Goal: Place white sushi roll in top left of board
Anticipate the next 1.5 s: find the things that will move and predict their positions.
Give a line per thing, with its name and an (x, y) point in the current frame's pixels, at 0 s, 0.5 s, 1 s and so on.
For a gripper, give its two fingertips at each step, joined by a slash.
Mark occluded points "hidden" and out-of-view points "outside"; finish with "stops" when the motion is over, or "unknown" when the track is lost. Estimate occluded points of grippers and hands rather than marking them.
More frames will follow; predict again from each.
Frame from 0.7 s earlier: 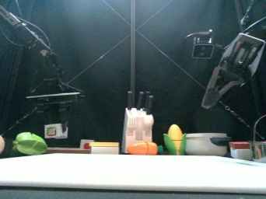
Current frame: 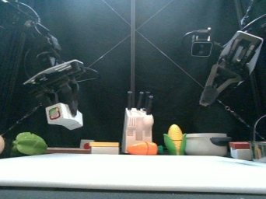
white sushi roll: (64, 117) (64, 132) (64, 143) (64, 145)
left gripper: (56, 117)/(74, 116) (55, 134)/(77, 134) (54, 143)/(81, 143) (54, 143)/(84, 141)

